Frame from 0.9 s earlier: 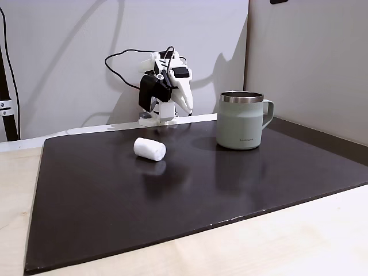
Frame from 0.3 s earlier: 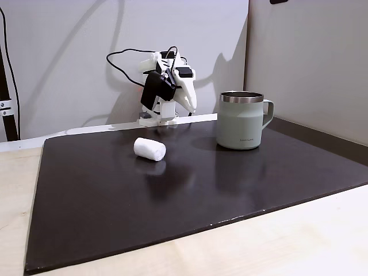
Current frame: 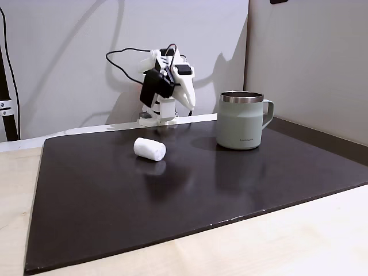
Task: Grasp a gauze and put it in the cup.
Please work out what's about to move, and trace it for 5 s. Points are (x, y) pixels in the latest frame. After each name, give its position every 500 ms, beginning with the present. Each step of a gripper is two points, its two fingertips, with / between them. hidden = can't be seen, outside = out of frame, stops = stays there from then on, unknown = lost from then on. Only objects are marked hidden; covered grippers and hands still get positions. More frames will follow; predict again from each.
white gauze roll: (149, 149) (149, 149) (149, 149) (149, 149) (149, 149) (151, 149) (155, 136) (171, 91) (218, 72) (239, 72) hidden
white robot gripper: (193, 108)/(191, 110) (180, 83)/(179, 87) (152, 98)/(163, 103) (140, 123)/(158, 124) (133, 148)/(154, 143) (139, 158)/(153, 151) (148, 144)/(155, 140) (166, 99)/(172, 99) (217, 79)/(214, 80) (241, 79)/(234, 80) (250, 82)/(236, 87)

